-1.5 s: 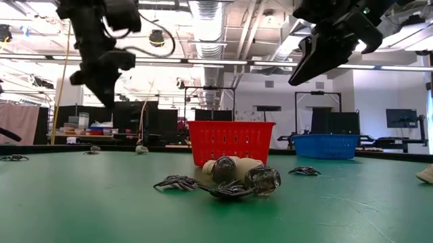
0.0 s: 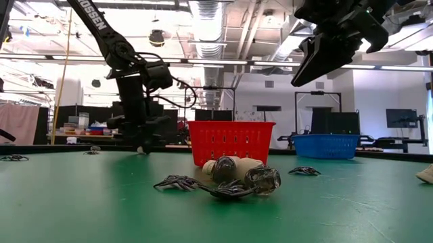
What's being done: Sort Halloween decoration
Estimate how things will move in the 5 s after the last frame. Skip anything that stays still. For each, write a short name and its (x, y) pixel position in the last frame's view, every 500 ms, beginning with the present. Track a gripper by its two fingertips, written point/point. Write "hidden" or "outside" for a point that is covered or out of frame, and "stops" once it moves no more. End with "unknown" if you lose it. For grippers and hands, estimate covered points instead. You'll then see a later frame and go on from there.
white toy skull: (143, 150) (138, 141) (69, 99) hidden hidden hidden hidden hidden hidden hidden hidden
robot's left gripper: (140, 153)/(145, 153) (140, 146)/(143, 146) (87, 103)/(89, 101) outside outside outside (73, 45)/(46, 27) (207, 47)/(193, 39) (204, 64)/(188, 57) (203, 84)/(192, 81) (175, 71)/(165, 66)
robot's right gripper: (296, 84)/(293, 84) (297, 85)/(294, 85) (298, 85)/(294, 85) (296, 84)/(293, 84) (293, 80)/(290, 81) (294, 79)/(292, 82) (374, 74)/(364, 83) outside outside outside (346, 83)/(336, 96)

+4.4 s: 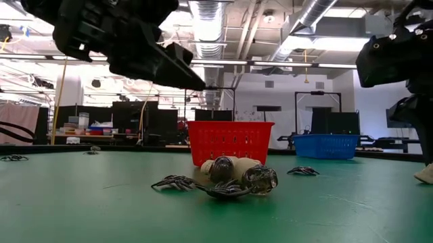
robot's left gripper: (203, 85)/(191, 81) (183, 77)/(173, 73) (162, 52)/(151, 44) (162, 54)/(151, 46) (162, 56)/(151, 49) (162, 57)/(152, 50) (162, 59)/(151, 52) (162, 59)/(152, 52) (162, 61)/(151, 54) (162, 61)/(151, 54) (161, 72)/(151, 67)
robot's right gripper: outside (391, 115)/(377, 126) outside/(425, 90) outside outside outside/(405, 121) outside/(410, 128) outside/(405, 168) outside/(431, 179) (426, 135)/(378, 131) outside

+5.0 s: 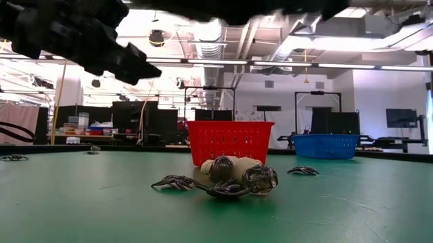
black plastic spider: (226, 190) (226, 190) (226, 190) (226, 190) (226, 190) (226, 190) (226, 190) (226, 190) (223, 190) (230, 187) (241, 126)
smoky translucent skull: (260, 180) (260, 180) (260, 180) (260, 180) (260, 180) (260, 180) (260, 180) (260, 180) (267, 181) (271, 182) (271, 182)
robot's left gripper: (161, 72)/(151, 67) (141, 103)/(135, 102) (134, 102)/(131, 102) (134, 102)/(131, 102) (136, 99)/(133, 98) (163, 38)/(145, 26) (230, 112)/(198, 103) (235, 161)/(206, 159) (227, 196)/(194, 196) (207, 217)/(182, 219) (218, 162)/(217, 161)
robot's right gripper: outside outside outside outside outside/(185, 0) outside (324, 17)/(309, 29) (325, 16)/(310, 27) (323, 14)/(309, 26) stops

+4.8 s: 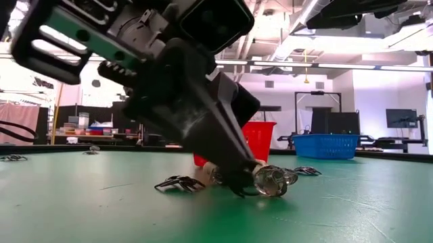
black plastic spider: (242, 182) (238, 43) (239, 117) hidden hidden hidden hidden hidden hidden hidden hidden
smoky translucent skull: (226, 171) (226, 171) (226, 171) (226, 171) (226, 171) (222, 172) (216, 172) (218, 172) (217, 144) (243, 113) (288, 92)
white toy skull: (252, 171) (252, 171) (252, 171) (252, 171) (252, 171) (244, 170) (229, 167) hidden (230, 167) stops
red plastic basket: (231, 144) (231, 144) (231, 144) (231, 144) (231, 144) (230, 144) (227, 144) (226, 144) (223, 144) stops
robot's left gripper: (206, 206)/(204, 206) (241, 37)/(241, 37) (240, 113)/(240, 113) (231, 103)/(228, 99) (235, 48)/(217, 32) (249, 157)/(234, 156) (226, 175)/(211, 178) (236, 176)/(221, 180) (227, 189)/(222, 190) outside (293, 84)/(295, 82)
robot's right gripper: (322, 11)/(308, 23) (322, 12)/(308, 24) (323, 18)/(308, 29) (324, 20)/(309, 30) (323, 18)/(308, 29) (325, 9)/(308, 23) (325, 8)/(308, 22) (324, 8)/(308, 22) (324, 7)/(308, 22) (329, 19)/(312, 30) (355, 27)/(339, 41)

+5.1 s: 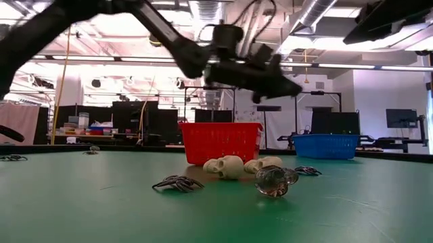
smoky translucent skull: (294, 89) (308, 117) hidden hidden hidden hidden hidden hidden hidden hidden hidden
robot's left gripper: (300, 87)/(301, 85) (315, 113)/(319, 111) (310, 124)/(318, 121) (246, 80)/(252, 81) (186, 82)/(189, 83) (170, 33)/(168, 26) (167, 36)/(164, 30) stops
robot's right gripper: (361, 26)/(344, 41) (360, 29)/(350, 40) (360, 27)/(349, 39) (359, 26)/(349, 39) (335, 64)/(331, 69) outside/(420, 107) outside outside outside (400, 135)/(379, 142) (391, 170)/(365, 164)

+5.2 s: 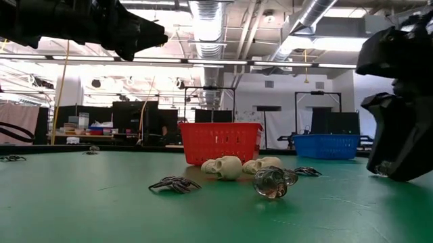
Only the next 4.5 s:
smoky translucent skull: (389, 168) (360, 136) (332, 104) hidden hidden hidden hidden hidden hidden hidden
robot's left gripper: (167, 37)/(165, 31) (168, 37)/(165, 31) (168, 37)/(165, 31) (168, 37)/(165, 31) (167, 38)/(165, 32) (164, 62)/(163, 55) (126, 119)/(133, 117) (110, 129)/(119, 128) (87, 143)/(96, 145) (88, 151)/(97, 153)
robot's right gripper: (395, 181)/(371, 172) (396, 175)/(384, 170) (330, 94)/(327, 95) (316, 114)/(318, 112) (317, 126)/(324, 122) (280, 96)/(287, 98) (273, 90)/(275, 93) (278, 94)/(278, 96) stops

